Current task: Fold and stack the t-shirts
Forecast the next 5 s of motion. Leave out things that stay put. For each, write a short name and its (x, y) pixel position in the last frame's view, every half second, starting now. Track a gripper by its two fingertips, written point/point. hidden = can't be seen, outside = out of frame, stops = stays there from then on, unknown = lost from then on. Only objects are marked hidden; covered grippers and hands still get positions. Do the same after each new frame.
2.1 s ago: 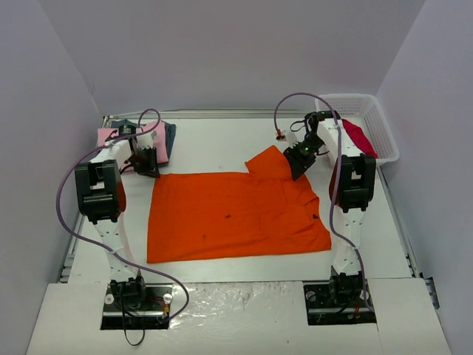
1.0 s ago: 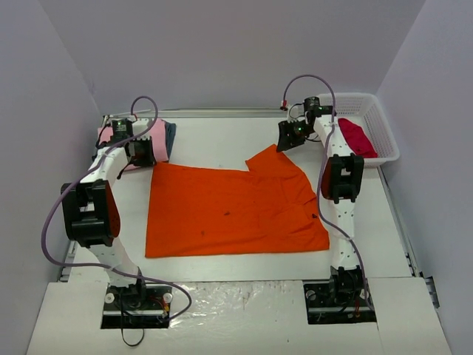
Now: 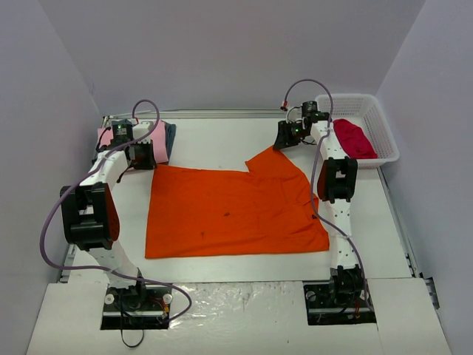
orange t-shirt: (237, 207) (237, 207) (237, 207) (239, 203) (242, 203) (241, 211) (241, 215) stops
robot's left gripper: (155, 166)/(157, 166) (156, 166)/(157, 166) (157, 164)/(158, 164) (161, 166)/(162, 166) (152, 172)/(153, 172) (153, 183)/(154, 184) (153, 194)/(154, 194) (151, 199)/(154, 201) (151, 203)/(156, 209) (152, 186)/(159, 190) (153, 187)/(159, 191)
robot's right gripper: (272, 149)/(276, 149) (273, 150)/(274, 150) (275, 149)/(276, 148) (296, 132)/(297, 132) (308, 157)/(309, 157) (311, 178)/(312, 177) (314, 195)/(314, 195) (315, 204)/(316, 203) (308, 203)/(312, 199) (281, 200)/(284, 197) (275, 202)/(277, 199)

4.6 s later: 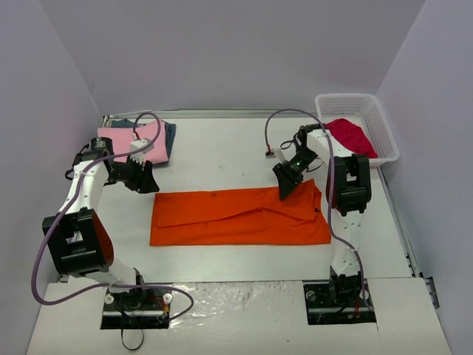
orange t-shirt: (241, 216) (241, 216) (241, 216) (241, 216) (241, 216) (241, 216) (241, 216) (241, 216) (241, 208) (243, 203) (252, 205)
robot's left gripper: (152, 186)/(159, 190) (153, 187)/(159, 190) (153, 187)/(160, 190) (153, 187)/(160, 190) (153, 188)/(160, 192) (164, 193)/(165, 193) (180, 195)/(181, 196) (178, 201)/(179, 202) (178, 206)/(179, 208) (200, 225)/(200, 227) (230, 246)/(231, 248)
robot's right gripper: (281, 200)/(283, 197) (274, 202)/(277, 199) (275, 203)/(275, 202) (273, 212)/(273, 212) (270, 226)/(272, 222) (276, 219)/(277, 216) (301, 210)/(302, 209) (309, 214)/(309, 213) (306, 194)/(307, 193) (277, 159)/(278, 158) (260, 143)/(261, 142)

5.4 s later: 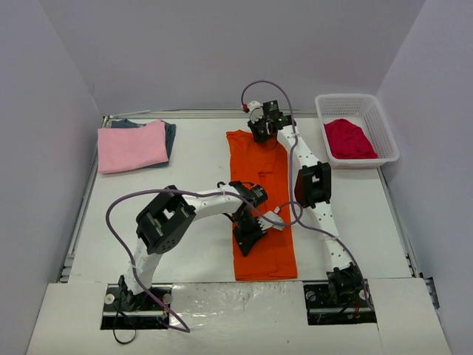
orange t-shirt: (262, 206) (262, 206) (262, 206) (261, 206) (260, 207) (259, 199) (258, 184) (257, 169) (259, 165) stops
robot's left gripper: (246, 256)/(247, 257) (243, 246)/(243, 247) (213, 176)/(214, 177) (186, 168)/(187, 169) (182, 167)/(184, 168) (182, 168)/(184, 169) (183, 170)/(185, 171) (186, 171)/(187, 172) (194, 175)/(196, 178) (212, 195)/(215, 198) (223, 219)/(228, 220)
robot's right gripper: (254, 142)/(255, 141) (254, 137)/(255, 136) (264, 140)/(265, 139) (262, 222)/(263, 221) (258, 230)/(259, 229) (257, 223)/(258, 222) (258, 198)/(258, 198) (257, 186)/(258, 185) (263, 185)/(264, 183) (301, 187)/(304, 184) (298, 202)/(301, 199)

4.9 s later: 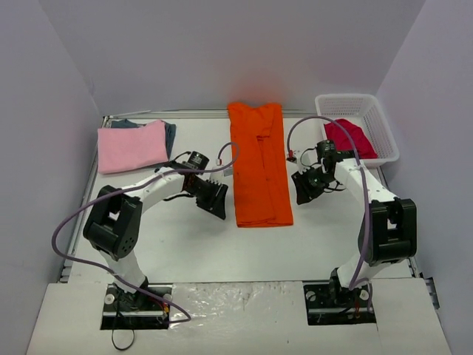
robot's left gripper: (219, 215)/(224, 217) (228, 224)/(232, 225) (245, 226)/(246, 231) (232, 219)/(232, 224) (235, 219)/(236, 230) (238, 222)/(239, 234) (242, 218)/(242, 229) (241, 218)/(241, 226) (240, 221)/(240, 223) (234, 229)/(234, 231) (232, 228)/(232, 229)
robot's right gripper: (298, 202)/(301, 200) (299, 205)/(302, 203) (301, 205)/(305, 203) (302, 205)/(306, 203) (303, 206)/(307, 204) (303, 206)/(307, 204) (302, 207)/(307, 204) (302, 208)/(307, 205) (302, 207)/(307, 205) (300, 200)/(305, 193) (297, 216)/(300, 202)

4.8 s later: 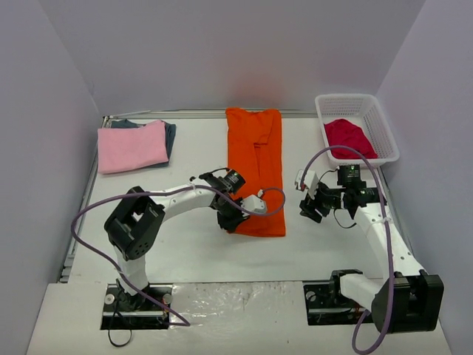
robot's left gripper: (233, 230)/(233, 232) (233, 228)/(233, 229) (232, 229)/(232, 230) (232, 232)/(233, 233) (231, 233)/(231, 234) (229, 230)/(229, 231) (226, 231)/(226, 232) (223, 233)/(223, 234) (222, 214)/(222, 215) (222, 195)/(223, 196) (227, 174)/(227, 176)
robot's right gripper: (301, 212)/(306, 198) (284, 229)/(284, 216) (279, 239)/(278, 228) (279, 237)/(278, 230) (280, 232)/(280, 231) (281, 222)/(281, 221) (283, 226)/(283, 225) (283, 223)/(283, 221) (282, 211)/(282, 209) (280, 193)/(280, 192) (279, 178)/(279, 177)

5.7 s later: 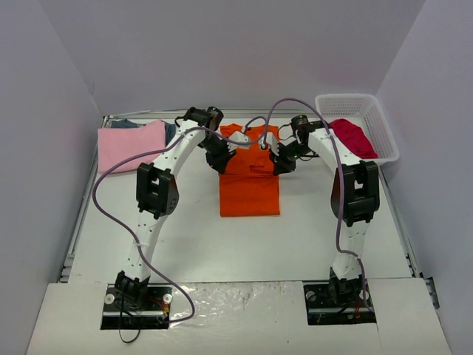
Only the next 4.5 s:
robot's left gripper: (223, 173)/(224, 175) (224, 171)/(225, 172) (225, 165)/(227, 173) (221, 161)/(224, 174) (213, 199)/(215, 215) (221, 198)/(224, 215) (224, 202)/(227, 218) (224, 204)/(226, 215) (223, 204)/(224, 208) (225, 208)/(225, 209)
robot's right gripper: (273, 174)/(273, 173) (275, 173)/(275, 172) (277, 174)/(278, 169) (280, 171)/(281, 163) (289, 190)/(293, 183) (299, 186)/(305, 181) (299, 187)/(306, 182) (300, 187)/(305, 183) (300, 189)/(305, 184) (298, 199)/(303, 190)

